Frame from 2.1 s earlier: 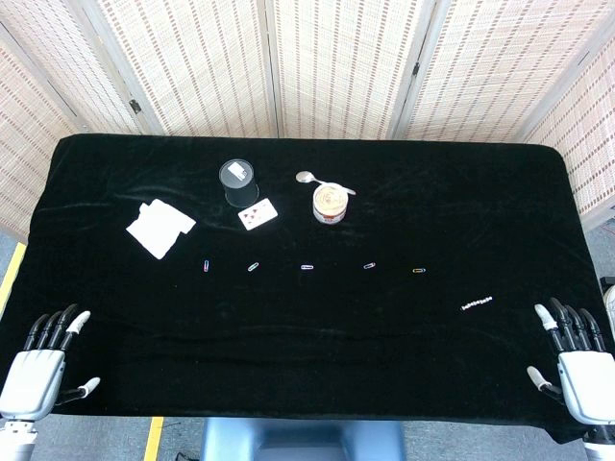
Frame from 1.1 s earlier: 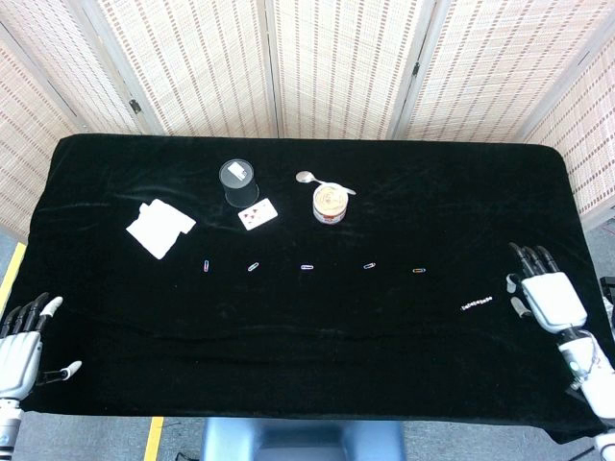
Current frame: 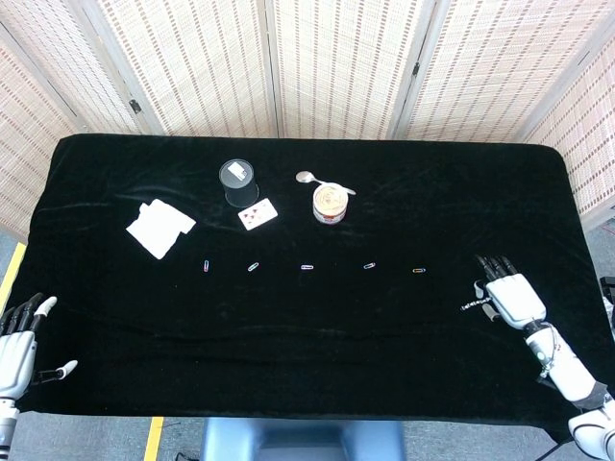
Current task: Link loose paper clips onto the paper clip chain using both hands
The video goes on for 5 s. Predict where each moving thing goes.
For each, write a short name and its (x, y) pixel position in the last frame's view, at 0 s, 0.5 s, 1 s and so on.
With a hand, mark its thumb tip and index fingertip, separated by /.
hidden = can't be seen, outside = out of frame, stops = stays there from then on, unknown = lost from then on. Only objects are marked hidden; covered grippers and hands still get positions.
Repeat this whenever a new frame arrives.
silver beaded chain: (477, 303) (475, 303) (474, 292) (456, 269) (409, 257) (383, 257) (374, 259) (334, 286) (292, 308) (281, 308) (277, 303)
pink paper clip: (369, 266) (369, 266) (369, 266) (369, 266) (369, 266) (367, 267) (358, 271) (320, 300) (283, 323) (273, 324) (272, 321)
left hand: (76, 362)/(55, 298) (74, 361)/(53, 298) (73, 360)/(51, 297) (69, 360)/(46, 297) (64, 362)/(39, 298) (55, 366)/(27, 301) (53, 364)/(23, 301) (47, 368)/(13, 306) (32, 374)/(0, 315) (30, 376)/(4, 316) (46, 374)/(13, 310)
right hand: (484, 305)/(480, 297) (480, 304)/(476, 298) (479, 293)/(476, 287) (460, 270)/(458, 264) (415, 256)/(412, 250) (388, 256)/(384, 250) (379, 259)/(375, 253) (338, 285)/(333, 279) (298, 306)/(292, 301) (306, 302)/(295, 288) (350, 286)/(325, 248)

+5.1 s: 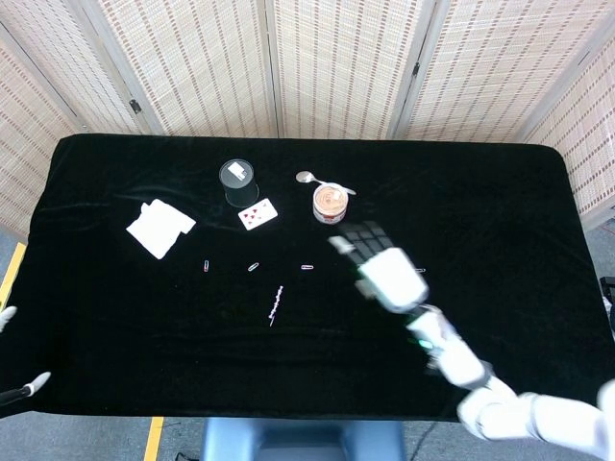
silver beaded chain: (277, 302) (277, 302) (277, 302) (277, 302) (277, 302) (277, 302) (277, 302) (273, 300) (260, 295) (251, 293) (251, 294)
pink paper clip: (272, 321) (272, 321) (272, 321) (272, 321) (272, 321) (272, 321) (272, 321) (272, 320) (268, 311) (270, 300) (269, 300)
left hand: (49, 374)/(14, 308) (118, 353)/(114, 291) (175, 329)/(192, 282) (218, 317)/(244, 287) (250, 316)/(276, 295) (263, 310)/(286, 294) (264, 311)/(285, 294) (261, 311)/(279, 295) (245, 303)/(259, 285) (234, 302)/(248, 285) (241, 315)/(254, 293)
right hand: (358, 283)/(332, 240) (499, 315)/(508, 263) (543, 327)/(566, 274) (557, 327)/(585, 273) (571, 327)/(603, 274) (584, 332)/(613, 279) (584, 330)/(613, 278) (584, 329)/(613, 277) (581, 327)/(613, 276) (572, 327)/(607, 274) (567, 327)/(599, 272)

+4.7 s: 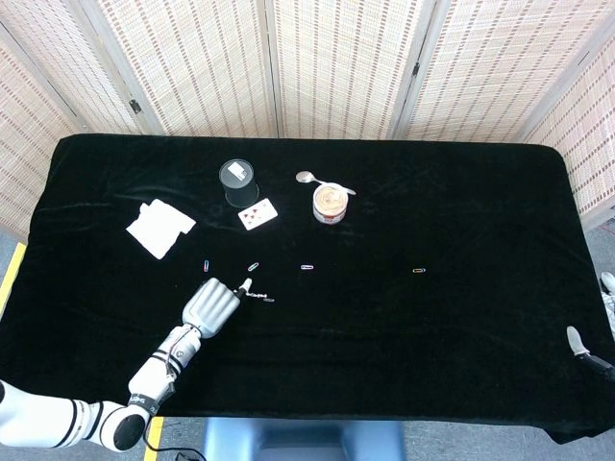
silver beaded chain: (251, 294) (251, 294) (251, 294) (251, 294) (251, 294) (251, 294) (251, 294) (250, 295) (246, 294) (235, 287) (213, 267)
pink paper clip: (269, 300) (269, 300) (269, 300) (269, 300) (269, 300) (269, 300) (269, 300) (269, 302) (266, 301) (254, 292) (233, 270)
left hand: (234, 301)/(250, 280) (246, 324)/(256, 301) (254, 309)/(260, 293) (254, 296)/(258, 286) (248, 294)/(252, 286) (244, 296)/(248, 287) (243, 298)/(247, 290) (242, 298)/(245, 291) (239, 296)/(241, 290) (228, 289)/(228, 283) (206, 269)/(206, 264)
right hand: (570, 327)/(603, 274) (565, 326)/(596, 271) (566, 324)/(597, 270) (567, 323)/(599, 269) (565, 323)/(596, 268) (561, 323)/(590, 268) (557, 324)/(585, 269) (557, 324)/(585, 269) (556, 323)/(583, 268) (552, 322)/(577, 268) (548, 321)/(571, 266)

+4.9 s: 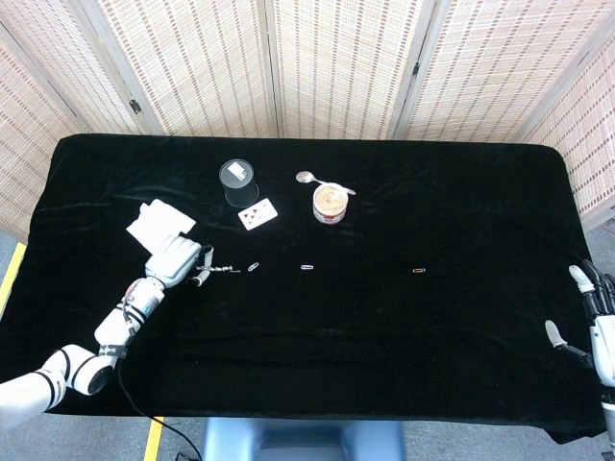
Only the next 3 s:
silver beaded chain: (214, 269) (206, 261) (207, 268) (207, 279) (202, 308) (196, 308) (196, 308)
pink paper clip: (234, 272) (226, 262) (226, 269) (227, 281) (224, 310) (216, 312) (216, 312)
blue and pink paper clip: (206, 266) (206, 266) (206, 270) (206, 281) (202, 310) stops
left hand: (208, 271)/(208, 265) (200, 264)/(199, 258) (200, 270)/(199, 264) (200, 282)/(199, 276) (196, 310)/(194, 304) (179, 327)/(190, 267) (92, 383)/(80, 317)
right hand: (548, 322)/(571, 267) (549, 319)/(572, 264) (546, 319)/(568, 265) (542, 321)/(563, 266) (534, 327)/(552, 272) (531, 328)/(549, 273) (525, 335)/(536, 279)

